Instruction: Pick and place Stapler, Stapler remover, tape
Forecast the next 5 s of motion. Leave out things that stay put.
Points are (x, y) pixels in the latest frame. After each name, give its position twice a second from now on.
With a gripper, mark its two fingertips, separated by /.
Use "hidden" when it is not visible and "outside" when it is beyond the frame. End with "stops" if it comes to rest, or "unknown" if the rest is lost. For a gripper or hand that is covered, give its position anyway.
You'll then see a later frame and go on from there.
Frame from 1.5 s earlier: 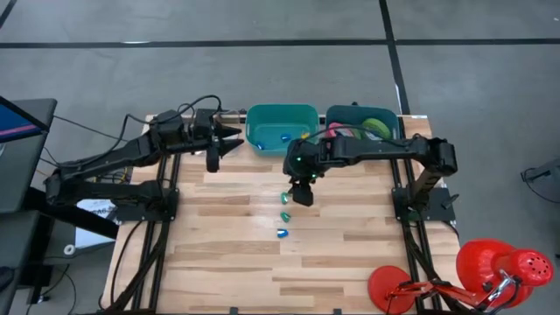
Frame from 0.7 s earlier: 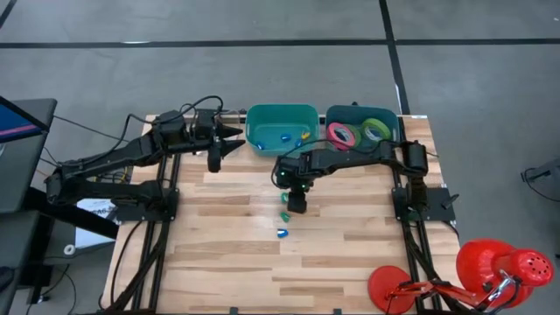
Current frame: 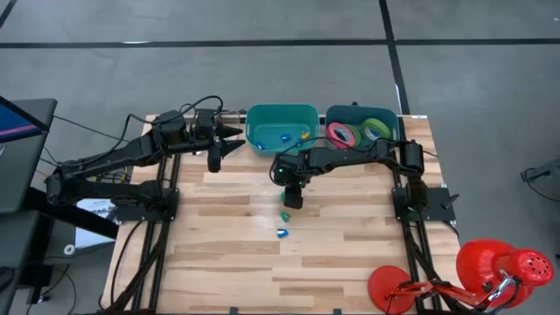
robot's right gripper: (286, 194)/(287, 188) (286, 194)/(287, 187) (286, 194)/(287, 183) (287, 197)/(288, 188) (288, 196)/(289, 188) (296, 202)/(297, 190) (294, 199)/(293, 186) (290, 196)/(290, 184) (287, 200)/(287, 188) (288, 198)/(288, 189) (289, 195)/(289, 191)

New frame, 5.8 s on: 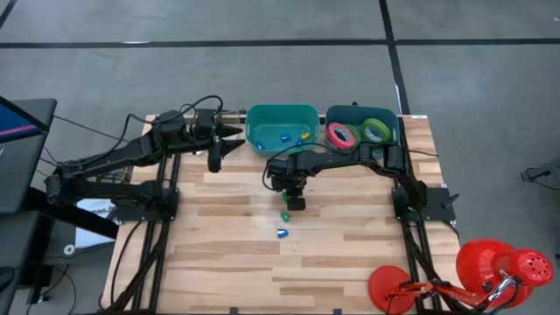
small green staple remover: (285, 196) (285, 177) (285, 157) (286, 138) (291, 122) (291, 128) (291, 135) stops
robot's right gripper: (290, 194)/(290, 193) (288, 191)/(288, 191) (284, 172)/(284, 172) (289, 138)/(289, 138) (299, 119)/(299, 119) (300, 124)/(300, 124) (299, 127)/(299, 126) (296, 131)/(300, 124) (293, 137)/(295, 130) (294, 165)/(294, 158) (289, 193)/(289, 186)

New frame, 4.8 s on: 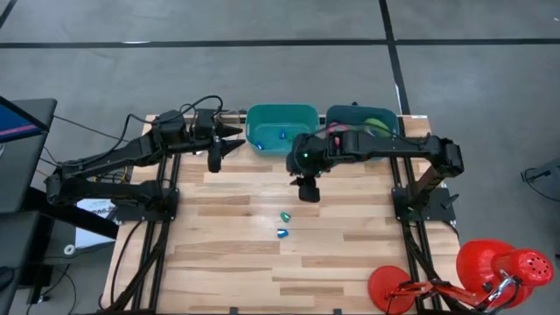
robot's left gripper: (243, 132)/(245, 141) (243, 132)/(245, 141) (243, 132)/(245, 141) (243, 143)/(242, 152) (243, 152)/(242, 161) (243, 152)/(242, 161) (243, 152)/(242, 161) (243, 152)/(242, 160) (243, 152)/(241, 160) (237, 160)/(235, 168) (233, 160)/(231, 169)
robot's right gripper: (291, 183)/(290, 175) (288, 207)/(289, 199) (283, 217)/(289, 203) (284, 222)/(291, 210) (284, 222)/(291, 210) (286, 226)/(291, 214) (288, 222)/(289, 218) (280, 214)/(281, 214) (281, 204)/(281, 204) (280, 211)/(280, 208) (275, 220)/(277, 205)

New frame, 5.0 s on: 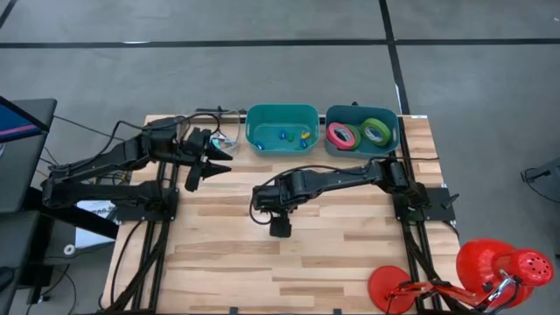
robot's left gripper: (233, 160)/(231, 169) (233, 160)/(231, 169) (233, 160)/(231, 169) (233, 160)/(231, 169) (233, 160)/(231, 169) (233, 160)/(231, 169) (233, 160)/(231, 169) (233, 160)/(231, 169) (233, 160)/(231, 169) (238, 160)/(237, 169) (259, 170)/(255, 182)
robot's right gripper: (275, 220)/(277, 205) (271, 223)/(272, 206) (274, 224)/(276, 208) (272, 224)/(275, 203) (273, 221)/(276, 200) (273, 224)/(275, 204) (278, 223)/(279, 205) (277, 222)/(281, 205) (272, 213)/(277, 195) (290, 194)/(293, 182) (327, 167)/(327, 166)

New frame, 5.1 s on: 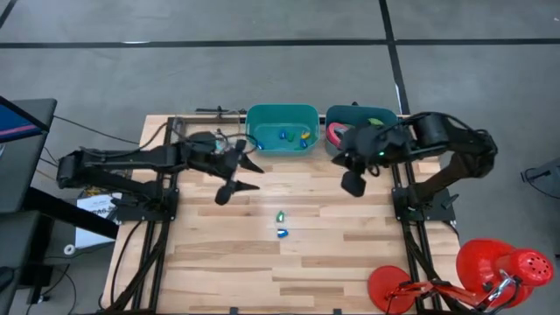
small green staple remover: (280, 216) (280, 216) (280, 216) (280, 216) (280, 216) (280, 216) (280, 216) (280, 216) (281, 214) (281, 197) (277, 157)
robot's left gripper: (263, 173)/(259, 187) (274, 195)/(267, 214) (276, 205)/(271, 223) (281, 211)/(276, 228) (283, 209)/(279, 227) (283, 208)/(280, 225) (283, 210)/(280, 224) (282, 213)/(280, 224) (282, 213)/(280, 223) (287, 198)/(285, 209) (281, 153)/(282, 164)
robot's right gripper: (333, 163)/(333, 162) (343, 155)/(343, 155) stops

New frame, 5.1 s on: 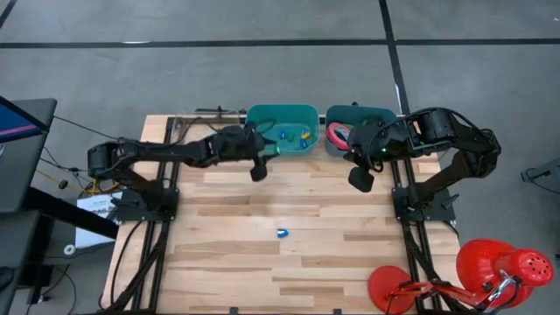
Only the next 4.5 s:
small green staple remover: (277, 150) (267, 128) (266, 122) (268, 129) (271, 139) (272, 144) stops
robot's left gripper: (278, 146)/(280, 156) (266, 123)/(270, 132) (263, 117)/(268, 125) (268, 125)/(272, 133) (267, 123)/(273, 134) (269, 119)/(276, 134) (274, 133)/(279, 149) stops
robot's right gripper: (345, 158)/(345, 158) (345, 157)/(345, 157) (347, 137)/(347, 136) (349, 127)/(349, 127) (348, 130)/(348, 130) (348, 130)/(348, 130) (348, 131)/(348, 131) (330, 138)/(330, 138) (312, 171)/(312, 171) (327, 186)/(327, 186)

